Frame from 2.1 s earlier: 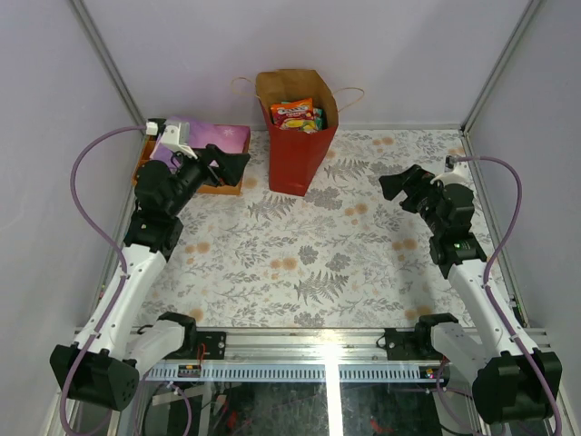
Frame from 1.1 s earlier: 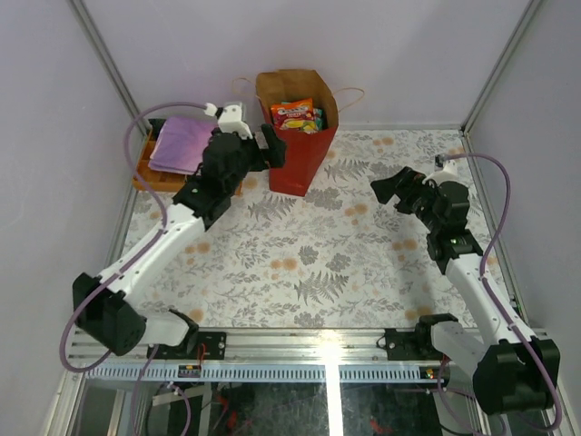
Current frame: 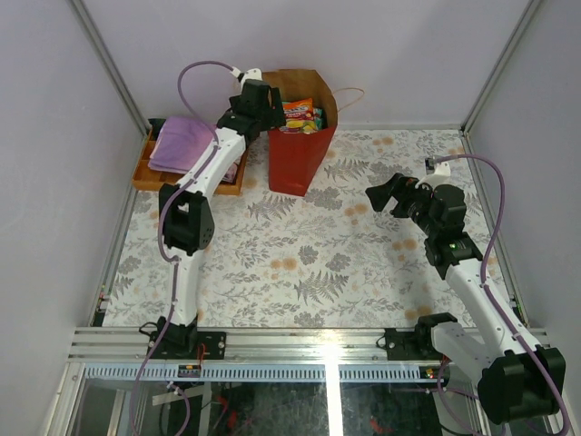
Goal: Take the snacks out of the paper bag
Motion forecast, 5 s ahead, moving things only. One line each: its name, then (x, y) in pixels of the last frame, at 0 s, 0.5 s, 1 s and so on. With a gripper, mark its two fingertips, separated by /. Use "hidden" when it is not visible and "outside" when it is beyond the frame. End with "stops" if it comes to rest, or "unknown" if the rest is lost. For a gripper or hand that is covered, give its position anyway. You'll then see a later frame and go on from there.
red paper bag: (297, 130) (297, 129) (298, 130) (298, 130) (299, 131) (303, 136) (308, 143) (312, 151) (314, 157) stops
orange Fox's candy packet: (294, 119) (295, 119) (296, 119) (296, 119) (298, 121) (311, 131) (321, 141) (323, 153) (327, 161) stops
teal Fox's candy packet: (305, 121) (306, 121) (307, 122) (307, 122) (307, 122) (308, 126) (309, 132) hidden hidden hidden hidden
robot's left gripper: (248, 121)/(274, 115) (266, 117)/(266, 117) (269, 95)/(269, 95) (234, 92)/(266, 87) (251, 120)/(274, 113) (271, 120)/(271, 120) (276, 114)/(276, 114) (292, 138)/(313, 153) (275, 136)/(303, 149) (315, 183)/(316, 194) (341, 195)/(338, 212)
robot's right gripper: (367, 189)/(391, 192) (366, 192)/(391, 195) (364, 193)/(388, 196) (363, 195)/(387, 198) (363, 199)/(387, 202) (363, 201)/(386, 203) (363, 201)/(386, 204) (360, 207)/(382, 212) (360, 207)/(381, 215) (346, 199)/(359, 192) (332, 208)/(340, 193)

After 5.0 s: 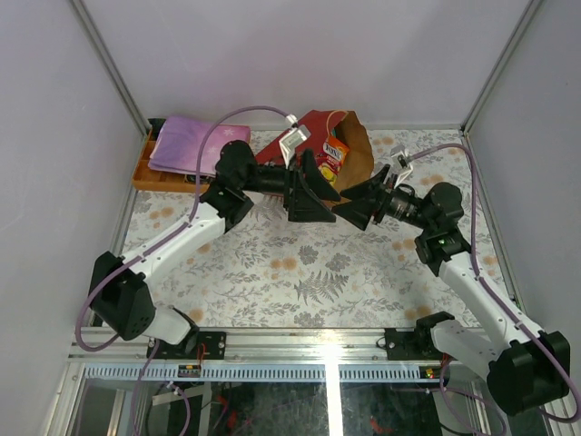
robot's left gripper: (343, 196)/(339, 213) (354, 204)/(349, 217) (347, 206)/(342, 221) (331, 207)/(328, 224) (302, 175)/(319, 175) (297, 162)/(330, 165) (305, 166)/(314, 170) (307, 167)/(307, 167) (305, 173)/(305, 173) (284, 167)/(319, 176) (230, 198)/(256, 186)
robot's right gripper: (332, 208)/(340, 193) (329, 206)/(336, 192) (328, 208)/(335, 190) (332, 203)/(343, 185) (342, 181)/(360, 174) (345, 178)/(364, 177) (349, 179)/(370, 179) (362, 183)/(379, 194) (359, 171)/(375, 182) (358, 179)/(373, 189) (357, 184)/(361, 187)

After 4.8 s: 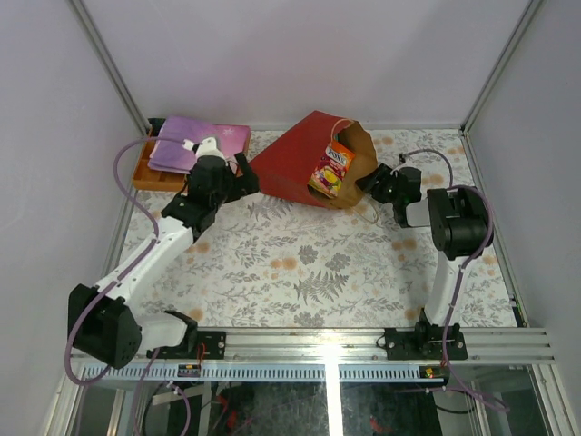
red paper bag: (318, 163) (317, 166) (315, 162) (312, 158) (307, 156) (306, 166) stops
orange Fox's candy packet: (331, 169) (331, 174) (328, 172) (324, 170) (314, 169) (317, 179) (318, 184) stops
teal Fox's candy packet: hidden (327, 158) (324, 158) (322, 158) (315, 157) (314, 167) (314, 173) stops
robot's left gripper: (231, 187)/(260, 178) (236, 203)/(256, 186) (252, 198)/(269, 181) (255, 170)/(271, 153) (247, 161)/(265, 144) (229, 182)/(248, 165) (222, 203)/(242, 186) (216, 226)/(235, 208) (217, 242)/(241, 226) (235, 251)/(261, 238) (249, 259)/(275, 247)
robot's right gripper: (357, 181)/(366, 187) (359, 195)/(359, 195) (357, 211)/(357, 211) (341, 198)/(341, 198) (328, 197)/(328, 197) (332, 206)/(332, 206) (334, 203)/(346, 217) (365, 221)/(387, 237) (368, 240)/(396, 251) (361, 249)/(390, 257) (346, 268)/(376, 271)

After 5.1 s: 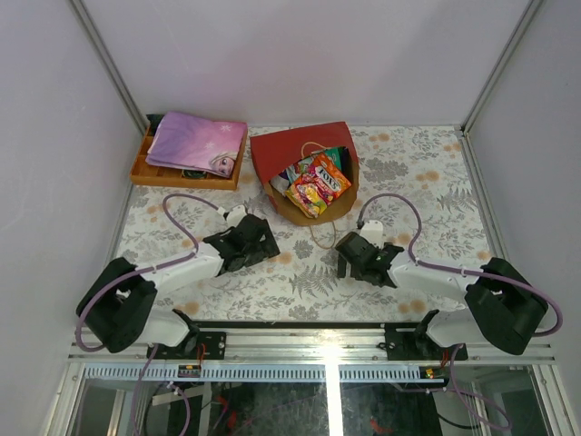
orange Fox's candy packet: (318, 185) (318, 185) (318, 185) (318, 184) (318, 184) (320, 189) (327, 202) (337, 219) (368, 234) (408, 218) (415, 190)
robot's left gripper: (250, 260)/(277, 250) (262, 225)/(291, 219) (256, 237)/(283, 231) (258, 228)/(283, 220) (243, 177)/(264, 157) (242, 180)/(264, 158) (237, 180)/(259, 160) (236, 179)/(258, 159) (238, 177)/(260, 157) stops
robot's right gripper: (345, 269)/(375, 271) (331, 218)/(359, 218) (307, 210)/(328, 206) (294, 205)/(318, 197) (297, 204)/(316, 197) (309, 202)/(309, 202) (316, 221)/(316, 221) (334, 232)/(334, 232) (363, 243)/(363, 243) (406, 222)/(406, 222) (405, 194)/(405, 194)

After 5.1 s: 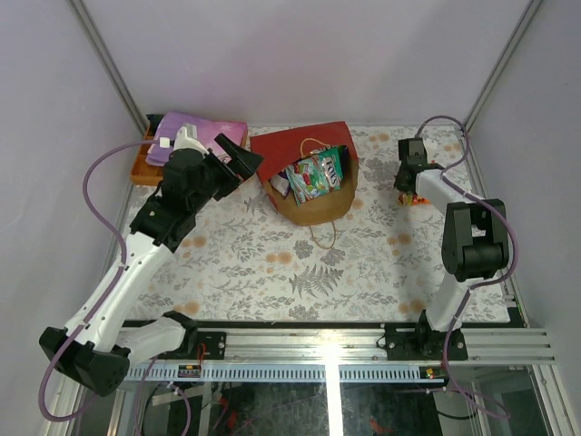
orange Fox's candy packet: (416, 186) (409, 170) stops
teal Fox's candy packet: (314, 175) (314, 175) (314, 175) (314, 175) (313, 175) (311, 174) (309, 176) (310, 176) (313, 176) (313, 197) (309, 226)
robot's left gripper: (239, 175)/(261, 156) (238, 175)/(261, 156) (238, 191)/(261, 175) (240, 192)/(262, 178) (236, 191)/(258, 178) (231, 193)/(254, 182) (232, 195)/(255, 184) (229, 195)/(253, 185) stops
robot's right gripper: (407, 188)/(407, 188) (393, 165)/(418, 172) (348, 182)/(376, 186) (304, 230)/(329, 226) (278, 200)/(302, 195) (285, 193)/(308, 189) (291, 211)/(311, 206) (281, 197)/(301, 191) (294, 189)/(295, 189) (309, 195)/(309, 195) (336, 200)/(336, 200)

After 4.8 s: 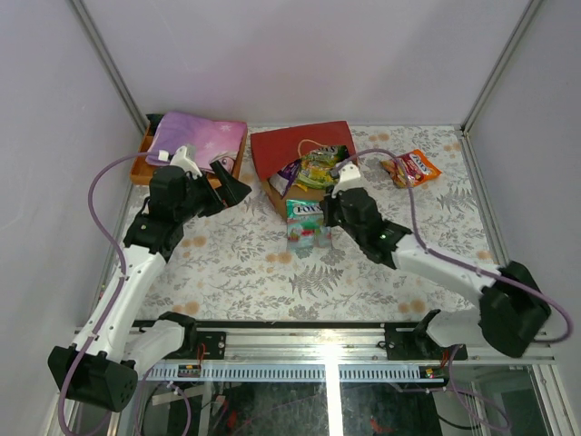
orange Fox's candy packet: (411, 169) (411, 169) (411, 169) (411, 169) (411, 169) (411, 169) (411, 169) (411, 169) (409, 163) (407, 159) (405, 158)
teal Fox's candy packet: (309, 224) (310, 228) (310, 228) (319, 229) (328, 230) (355, 225) (399, 216) (416, 211) (422, 193) (422, 189) (422, 188)
robot's left gripper: (226, 197)/(251, 187) (229, 202)/(253, 192) (231, 208)/(254, 198) stops
robot's right gripper: (321, 202)/(321, 202) (323, 217)/(344, 212) (324, 234)/(339, 236) (323, 237)/(326, 238) (329, 235)/(329, 235) (355, 227)/(355, 227) (415, 216)/(415, 216) (423, 225)/(423, 225) (426, 207)/(426, 207) (427, 168)/(437, 187) (400, 130)/(402, 132)

